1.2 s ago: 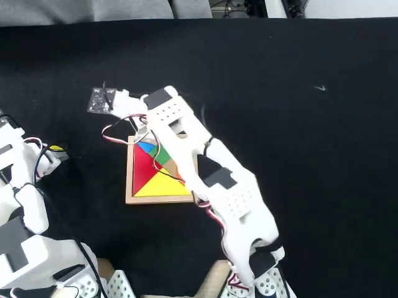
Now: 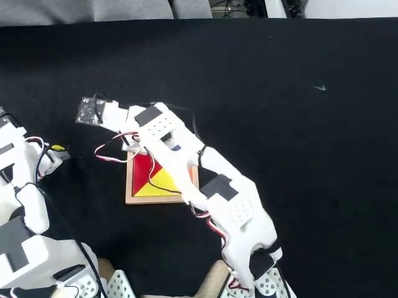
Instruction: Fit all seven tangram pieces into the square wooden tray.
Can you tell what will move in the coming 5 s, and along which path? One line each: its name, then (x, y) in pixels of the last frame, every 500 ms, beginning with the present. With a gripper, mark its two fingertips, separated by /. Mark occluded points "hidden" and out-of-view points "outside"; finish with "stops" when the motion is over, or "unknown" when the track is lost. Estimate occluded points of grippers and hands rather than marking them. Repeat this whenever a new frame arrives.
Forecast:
left gripper: (70, 156)/(65, 148) (82, 133)/(77, 123) (93, 110)/(89, 97) (63, 127)/(85, 119) (20, 161)/(75, 160) (41, 150)/(85, 148) (62, 140)/(95, 137) (70, 159)/(101, 155) (77, 177)/(108, 174) (85, 195)/(114, 193) (85, 195)/(114, 193)
right gripper: (142, 151)/(146, 147) (192, 125)/(196, 122) (242, 99)/(247, 97) (281, 121)/(288, 120) (303, 161)/(311, 161) (288, 148)/(295, 147) (272, 134)/(279, 134) (267, 153)/(273, 153) (262, 172)/(268, 171) (257, 191)/(262, 190) (257, 191)/(263, 190)

